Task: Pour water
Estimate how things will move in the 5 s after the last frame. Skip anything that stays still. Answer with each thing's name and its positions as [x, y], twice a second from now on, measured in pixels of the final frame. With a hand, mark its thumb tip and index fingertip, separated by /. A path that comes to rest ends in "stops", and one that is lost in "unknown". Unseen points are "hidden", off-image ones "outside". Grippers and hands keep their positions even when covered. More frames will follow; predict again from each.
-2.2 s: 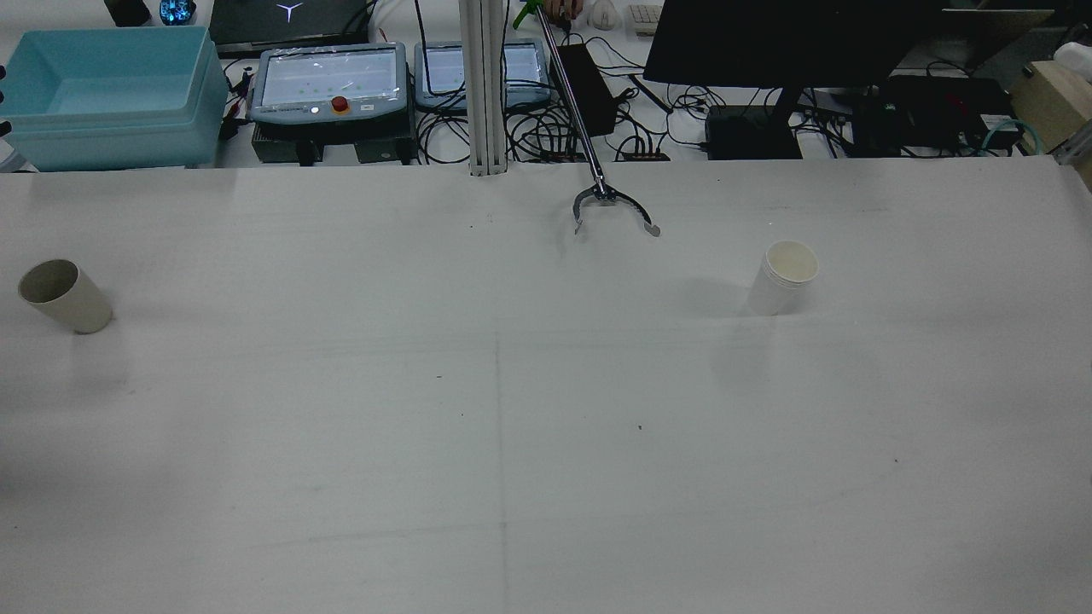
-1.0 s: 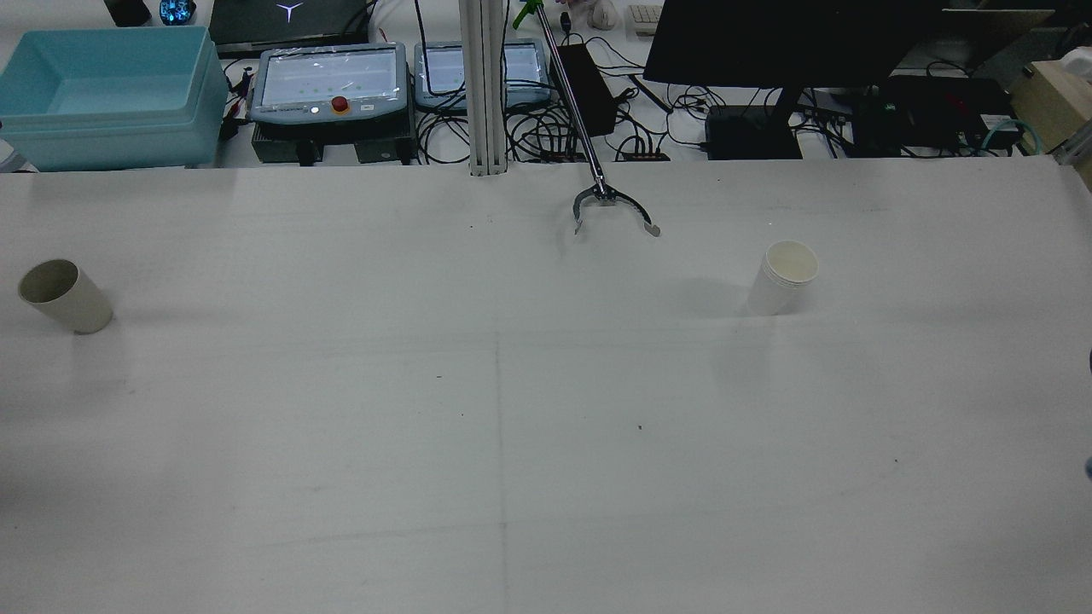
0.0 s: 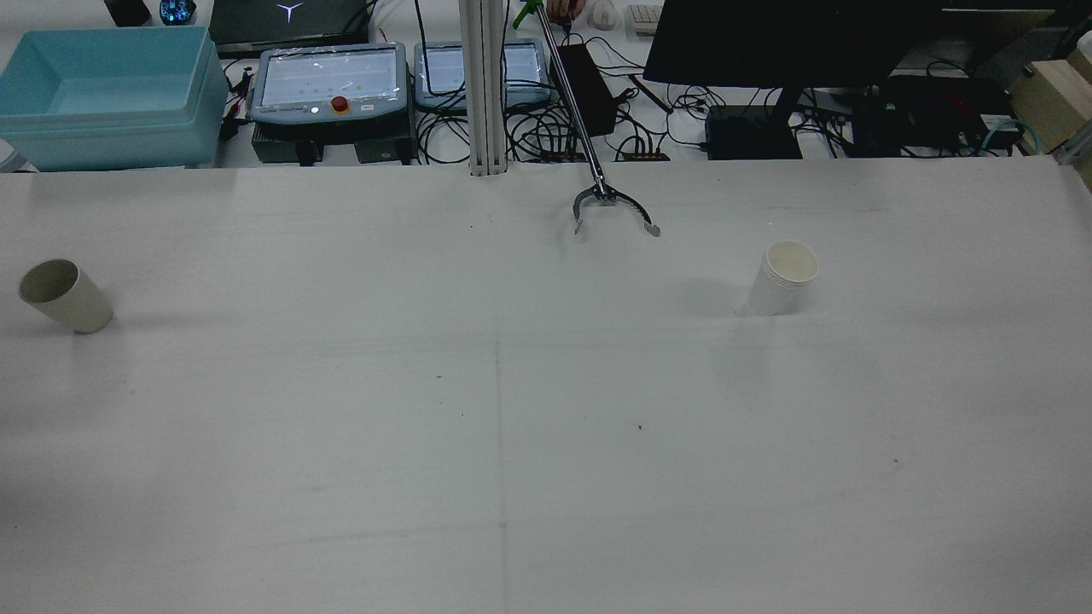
left robot hand: outside outside outside outside outside [0, 339]/[9, 210] [6, 328]/[11, 191] [10, 329]/[7, 193] [39, 355]/[35, 223] [59, 352]/[55, 223] [77, 342]/[72, 216]

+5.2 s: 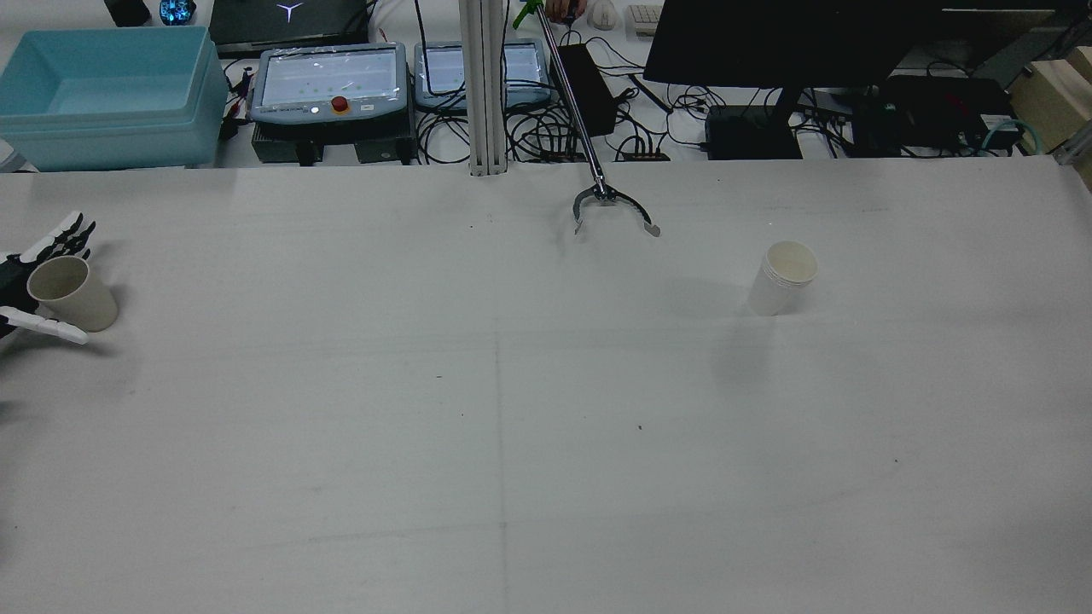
beige cup: [73, 293] [73, 293] [55, 299] [42, 292] [29, 283] [19, 266] [20, 254] stops
left robot hand: [85, 338]/[80, 213] [81, 339]/[101, 229] [73, 349]/[93, 237] [54, 338]/[76, 244] [35, 326]/[57, 251] [24, 308]/[44, 237] [22, 297]/[46, 223] stops
right robot hand: outside outside outside outside outside outside outside [882, 221]/[904, 140] [811, 262]/[831, 189] [771, 271]/[790, 200] [762, 278]/[780, 207]

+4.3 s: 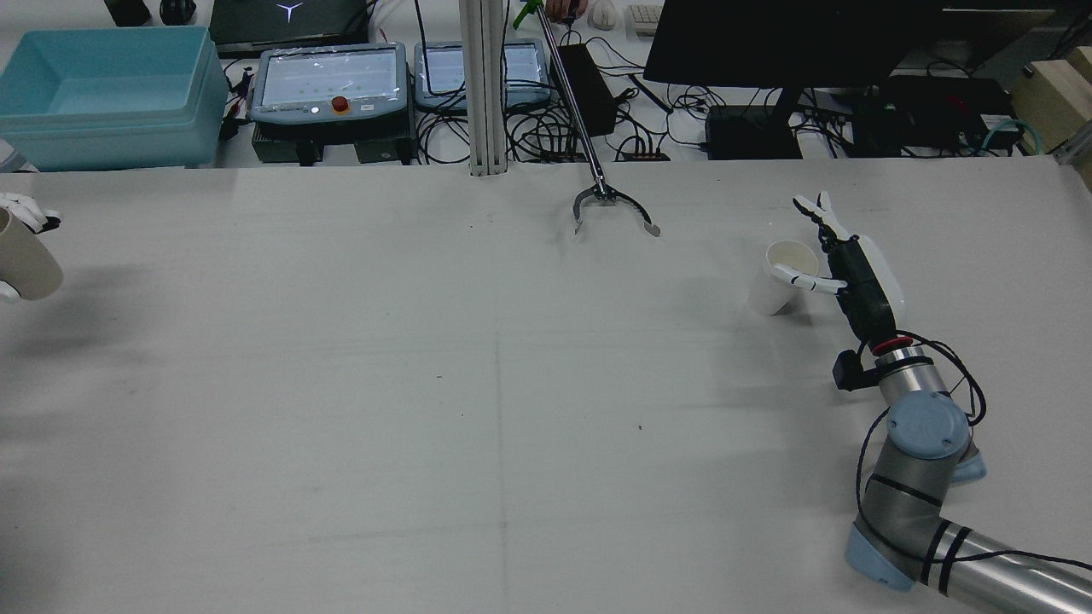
beige cup: [19, 252] [21, 252] [23, 252] [28, 246] [34, 241] [39, 237] [36, 238] [33, 239] [29, 237] [49, 224] [85, 202]
white paper cup stack: [783, 278] [783, 279] [783, 280] [783, 280] [783, 280] [782, 280] [774, 278] [767, 277] [761, 280] [766, 255] [778, 211]
left robot hand: [17, 297]/[44, 220] [21, 297]/[47, 221] [25, 296]/[50, 221] [35, 291]/[58, 215] [45, 285]/[65, 211] [53, 280]/[70, 208] [50, 281]/[68, 209] [46, 282]/[65, 210] [41, 283]/[60, 208] [65, 274]/[83, 195] [106, 258]/[125, 173]
right robot hand: [775, 268]/[793, 198] [765, 275]/[783, 204] [758, 281]/[775, 210] [764, 278]/[776, 212] [768, 277]/[776, 215] [768, 279]/[774, 222] [755, 275]/[755, 226] [744, 273]/[739, 232] [738, 280]/[731, 248] [740, 256]/[733, 226] [749, 211]/[740, 179]

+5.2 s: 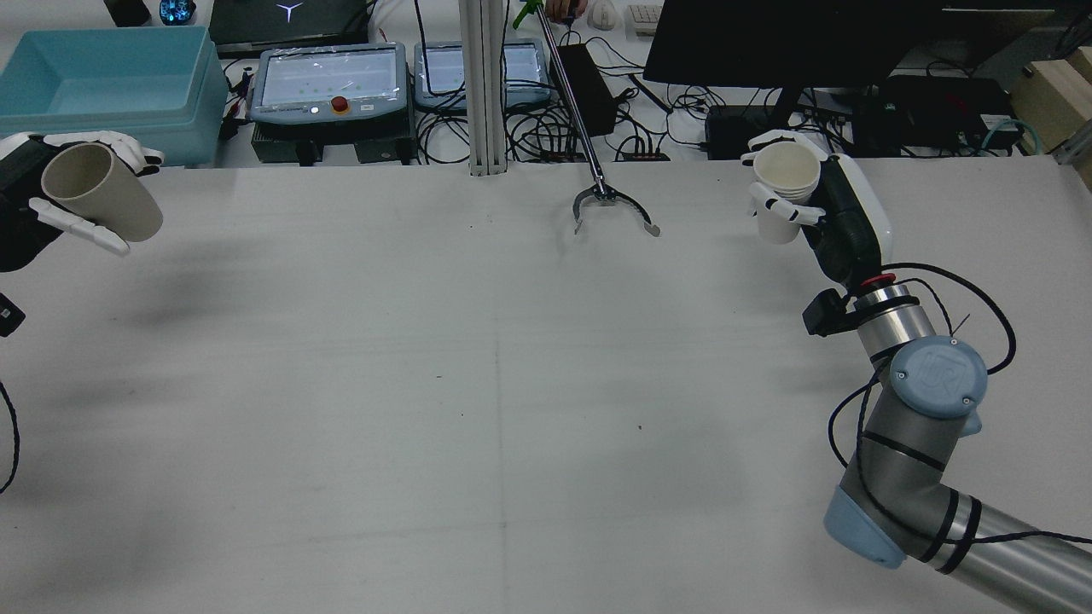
beige cup: [102, 191] [259, 206] [336, 219] [429, 279] [474, 316] [494, 335] [514, 354] [483, 325] [350, 225] [188, 187] [97, 189]
white paper cup stack: [783, 189] [783, 153] [777, 121] [733, 83] [658, 135] [625, 190] [619, 191] [647, 183] [788, 94] [925, 45] [975, 65]
left robot hand: [126, 251]/[145, 162] [275, 267]/[302, 178] [348, 282]/[378, 191] [434, 351]/[472, 255] [474, 390]/[517, 294] [493, 411]/[539, 315] [511, 431]/[559, 335] [482, 400]/[529, 305] [355, 290]/[399, 201] [200, 247]/[237, 163] [117, 249]/[147, 167]
right robot hand: [752, 189]/[744, 157] [748, 155]/[742, 118] [736, 132]/[733, 93] [686, 108]/[692, 31] [610, 175]/[624, 78] [587, 237]/[590, 134] [598, 249]/[587, 136] [622, 242]/[616, 125] [744, 157]/[757, 37] [865, 83]/[890, 1] [916, 78]/[937, 17]

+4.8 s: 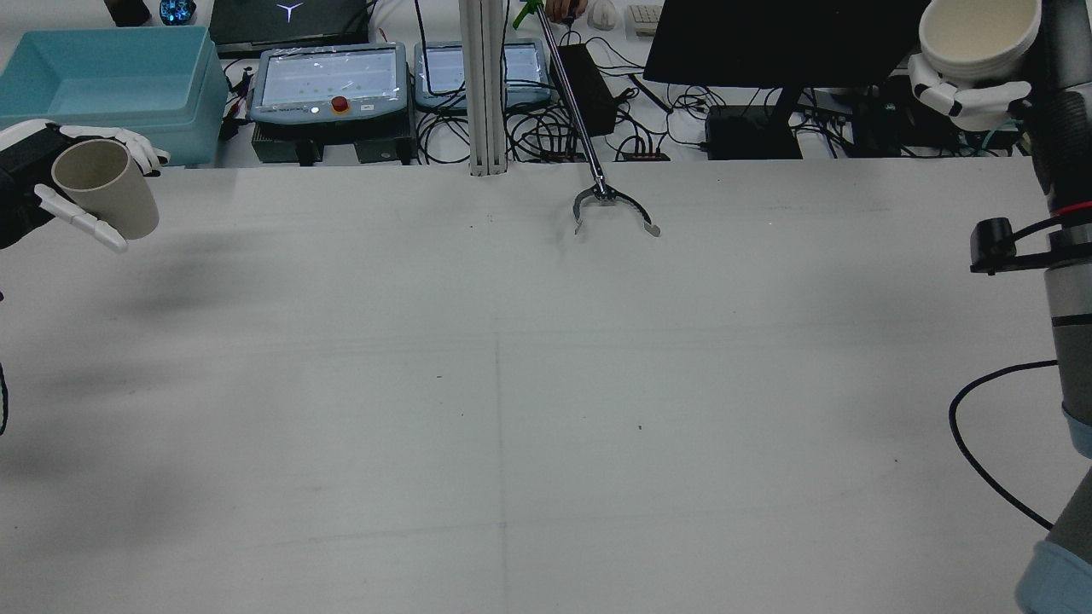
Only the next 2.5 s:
beige cup: [106, 188] [87, 191] [66, 199] [37, 229] [11, 271] hidden
white paper cup stack: [978, 46] [971, 88] [964, 129] [948, 164] [938, 183] [935, 185]
left robot hand: [125, 247]/[155, 165] [107, 251]/[136, 168] [88, 258]/[114, 175] [55, 284]/[77, 204] [18, 312]/[29, 231] outside
right robot hand: [913, 65]/[940, 0] [919, 95]/[934, 38] [924, 126]/[926, 78] [914, 163]/[907, 123] [908, 183]/[896, 146] [903, 185]/[891, 147]

